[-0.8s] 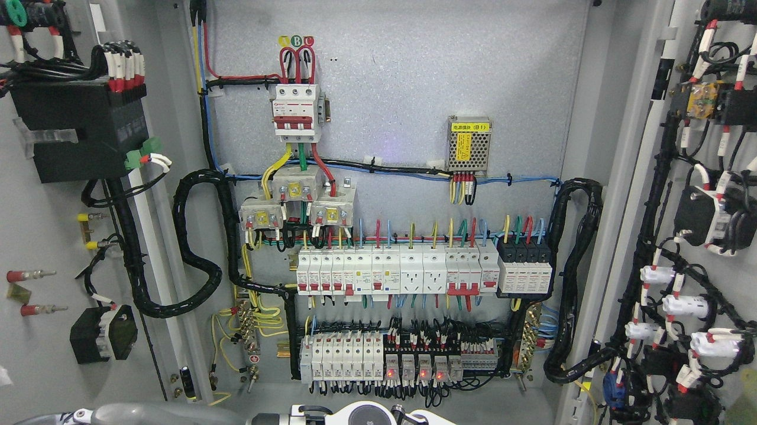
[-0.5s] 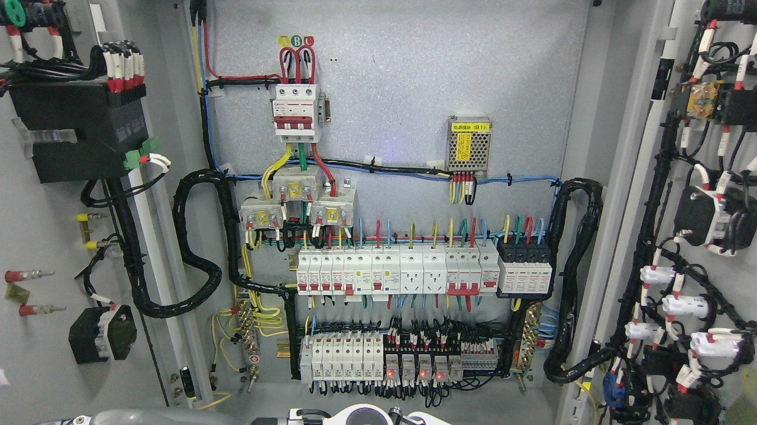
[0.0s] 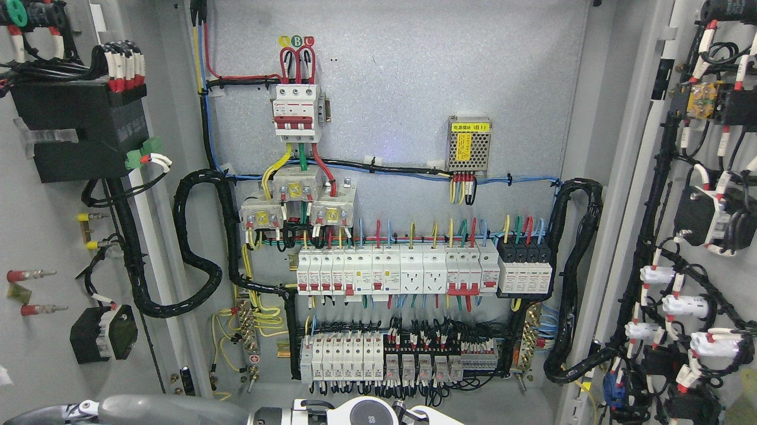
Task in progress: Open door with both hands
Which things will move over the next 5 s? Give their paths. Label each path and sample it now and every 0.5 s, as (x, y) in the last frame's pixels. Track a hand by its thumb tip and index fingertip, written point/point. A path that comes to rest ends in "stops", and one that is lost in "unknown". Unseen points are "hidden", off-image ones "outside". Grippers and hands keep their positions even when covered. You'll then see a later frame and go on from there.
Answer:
right robot hand: (4, 423)/(9, 424) (75, 398)/(82, 411) (156, 379)/(164, 403) (252, 380)/(260, 420) outside outside outside outside outside outside outside

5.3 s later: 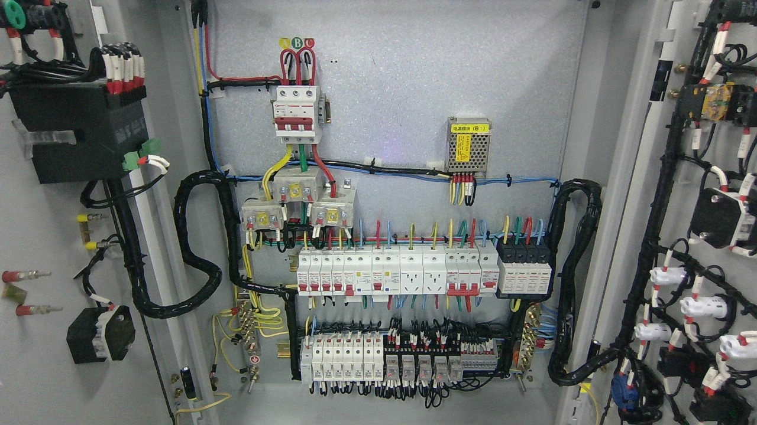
grey cabinet door with black meter: (66, 224) (57, 226) (48, 226) (39, 227) (32, 227) (26, 227) stops
grey cabinet door with wired switches: (707, 231) (711, 231) (717, 231) (723, 231) (730, 231) stops

